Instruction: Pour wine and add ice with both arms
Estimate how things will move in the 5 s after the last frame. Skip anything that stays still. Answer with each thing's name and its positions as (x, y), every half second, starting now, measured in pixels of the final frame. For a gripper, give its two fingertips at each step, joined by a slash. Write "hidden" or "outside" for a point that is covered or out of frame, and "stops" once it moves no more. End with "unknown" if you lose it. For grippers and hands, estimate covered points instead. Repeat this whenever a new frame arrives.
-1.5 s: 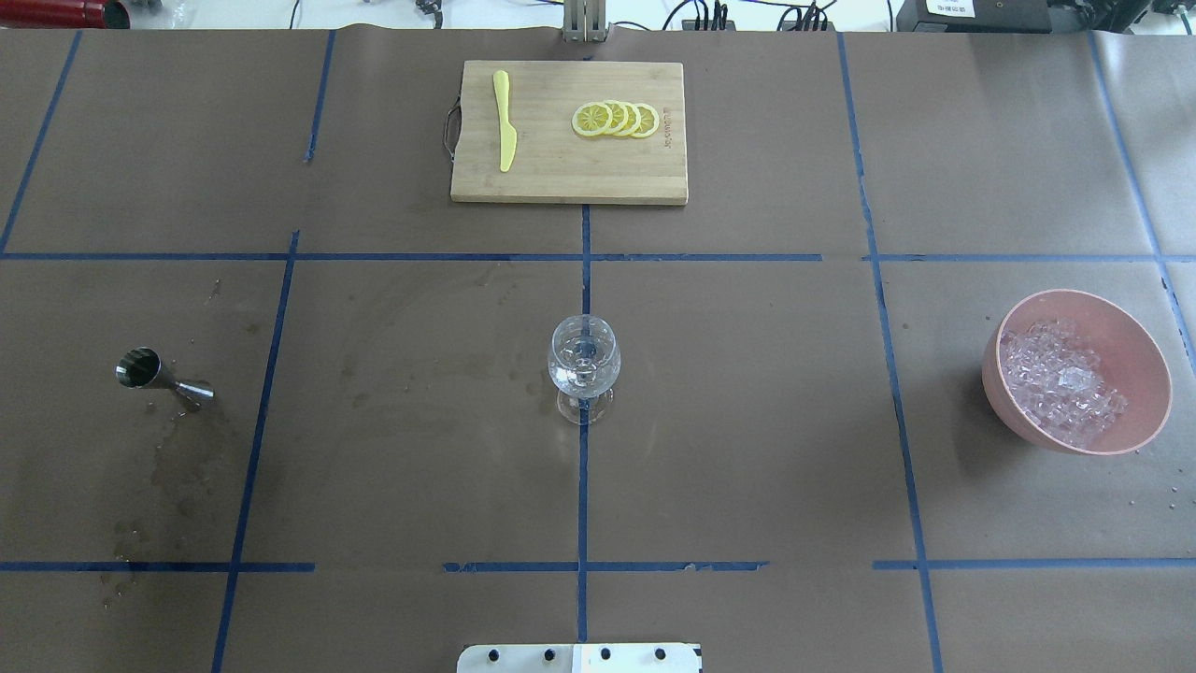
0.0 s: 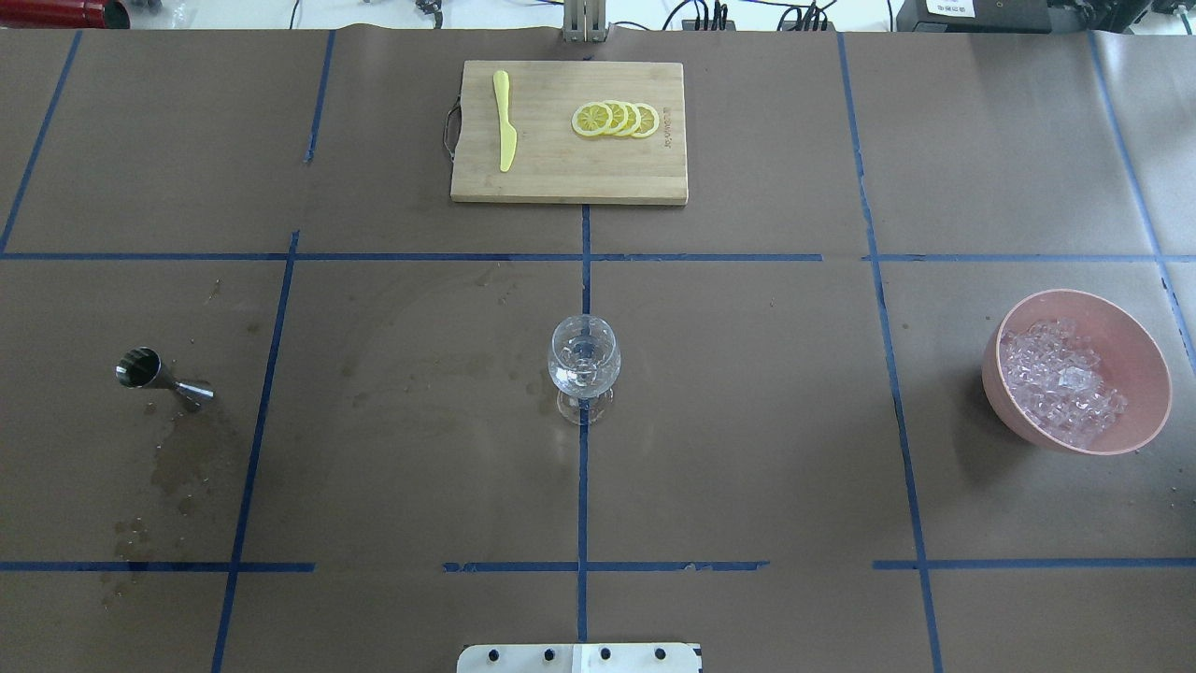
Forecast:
robot's left gripper: outside outside outside/(46, 329) (16, 346)/(80, 379) (66, 379)/(130, 406) (89, 394)/(156, 417) (106, 395)/(175, 413) (117, 379)/(188, 393) (125, 365)/(197, 374) (142, 364)/(203, 371) (158, 362)/(193, 366)

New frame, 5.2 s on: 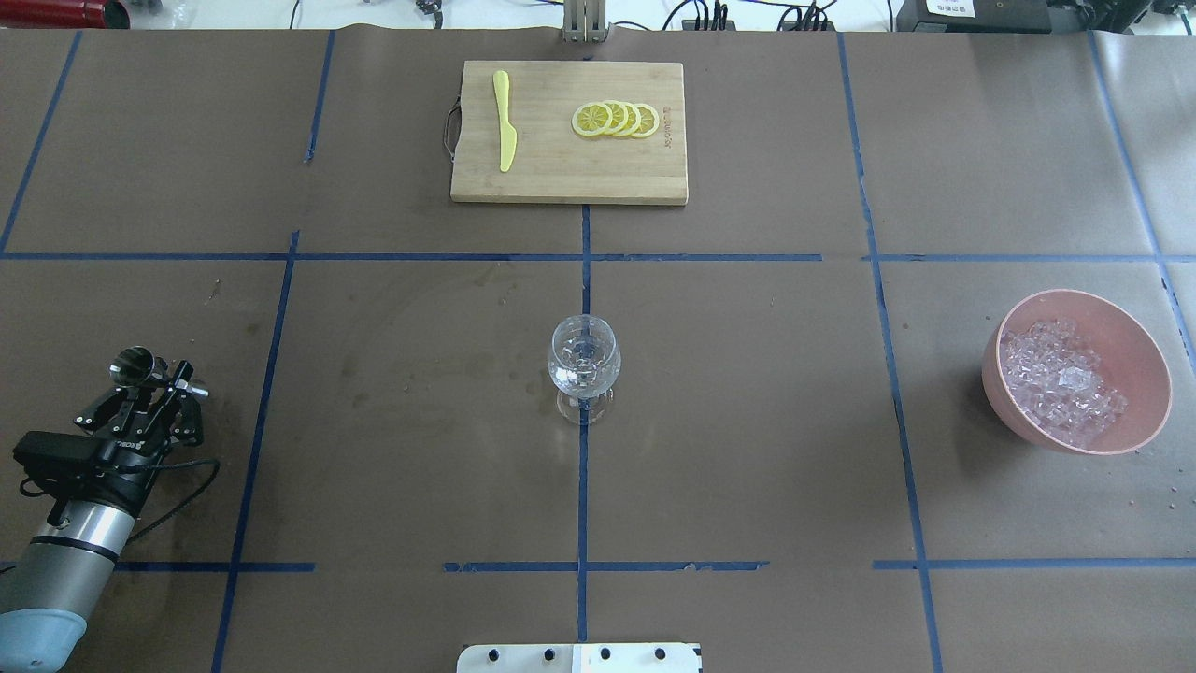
steel jigger: (159, 378) (159, 376) (231, 367) (313, 357) (376, 348) (428, 338) (480, 329) (509, 329) (523, 332) (520, 334) (515, 324)
robot's left gripper: (163, 362)/(190, 365) (171, 361)/(187, 363) (214, 349)/(231, 353) (325, 343)/(341, 350) (401, 327)/(417, 335) (435, 315)/(452, 325) (474, 315)/(491, 327) (505, 316)/(519, 330) (509, 320)/(520, 335) (512, 315)/(520, 331) (509, 305)/(515, 322)

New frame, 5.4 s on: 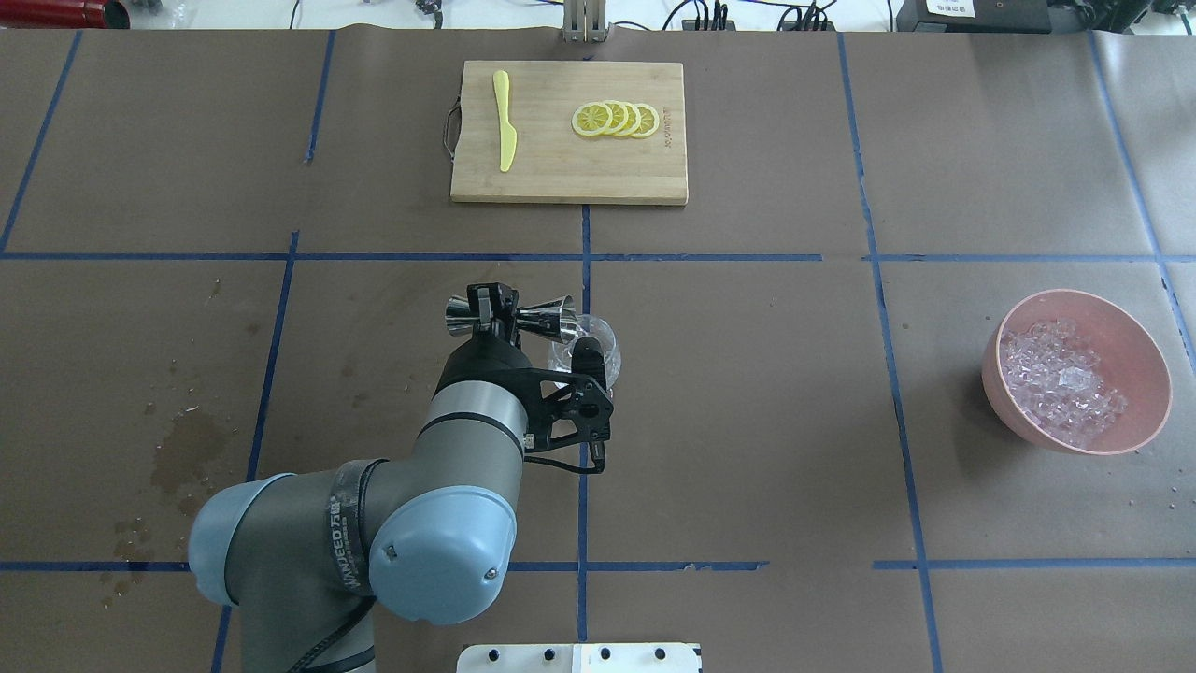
steel jigger: (512, 318) (506, 306) (510, 299) (494, 290) (429, 293) (289, 322) (129, 344) (172, 360) (209, 370) (202, 371) (198, 373)
robot's left gripper: (509, 296)/(511, 314) (505, 283)/(503, 301) (509, 277)/(508, 295) (500, 263)/(508, 281) (432, 280)/(447, 294) (279, 320)/(295, 331) (138, 330)/(155, 337) (211, 351)/(227, 357) (227, 359)/(242, 364) stops

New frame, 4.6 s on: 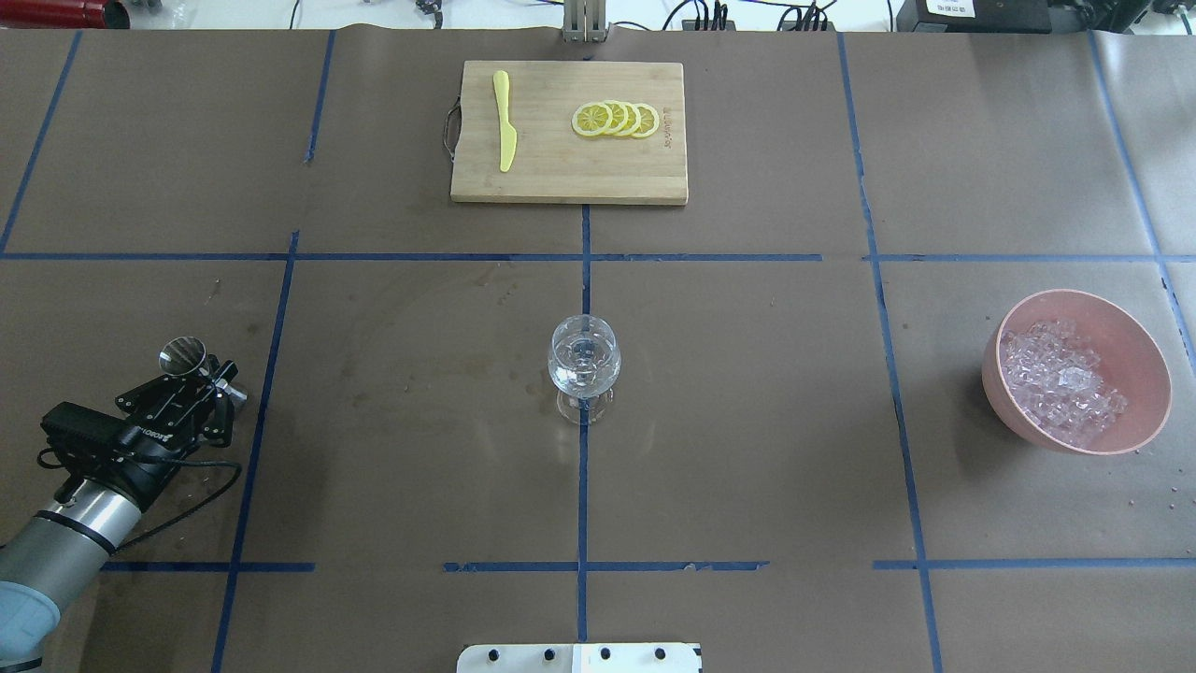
robot's left gripper: (220, 361)/(235, 366) (219, 362)/(233, 367) (215, 363)/(231, 369) (189, 363)/(237, 379) (145, 390)/(207, 418) (63, 423)/(121, 463) outside/(20, 427) outside outside stops
robot's right gripper: outside outside outside outside outside outside (1192, 244)/outside (1094, 312)/(1165, 315) (1038, 350)/(1111, 361) (1055, 374)/(1122, 386) (1056, 387)/(1117, 398)

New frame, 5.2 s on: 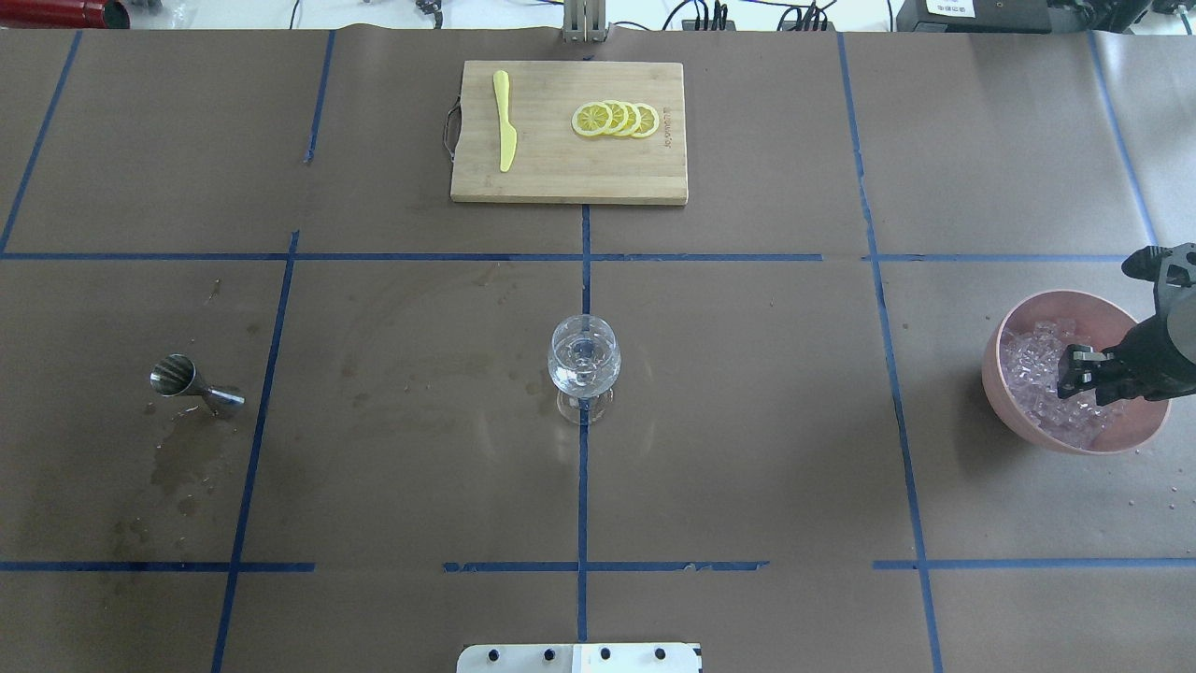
clear ice cube: (1071, 391) (1064, 386) (1029, 338) (873, 309) (677, 315) (585, 308) (580, 327) (583, 349) stops
robot's right gripper: (1063, 391)/(1100, 398) (1060, 386)/(1082, 389) (1031, 331)/(1053, 334) (885, 287)/(905, 294) (645, 305)/(667, 316) (578, 298)/(600, 310) (570, 317)/(591, 330) (554, 317)/(599, 344) (648, 268)/(721, 314) (926, 200)/(999, 226) (1169, 138)/outside

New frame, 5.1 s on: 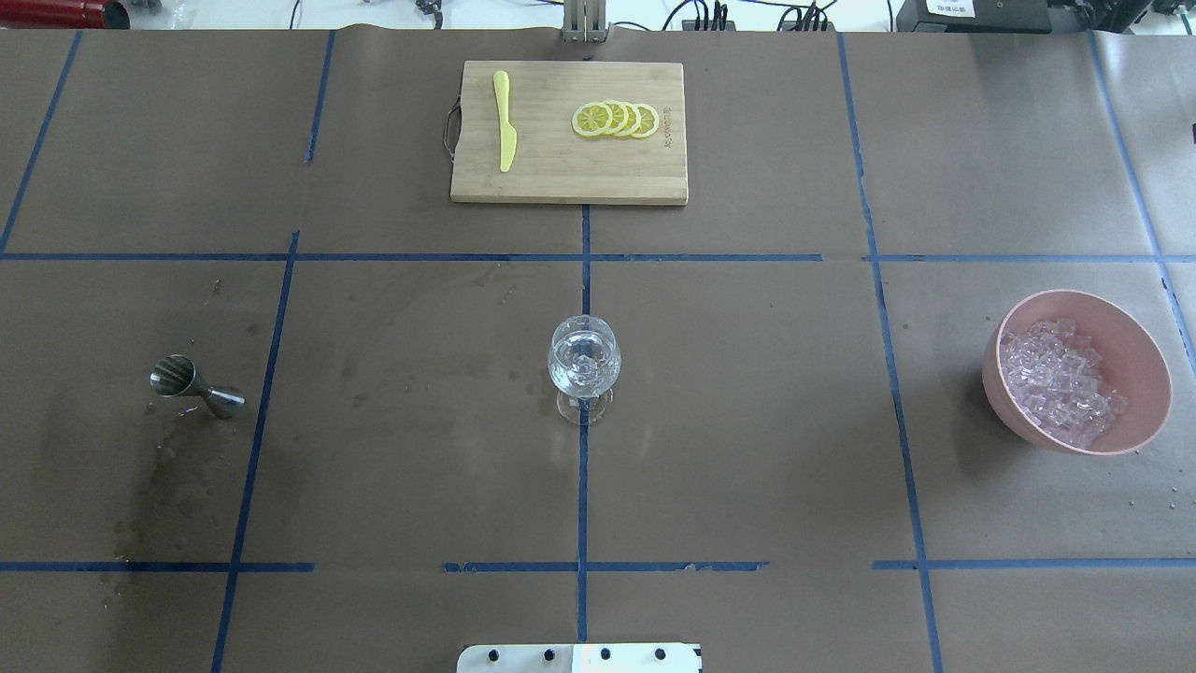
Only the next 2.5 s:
robot's right gripper: (1193, 136)/outside outside outside outside outside outside

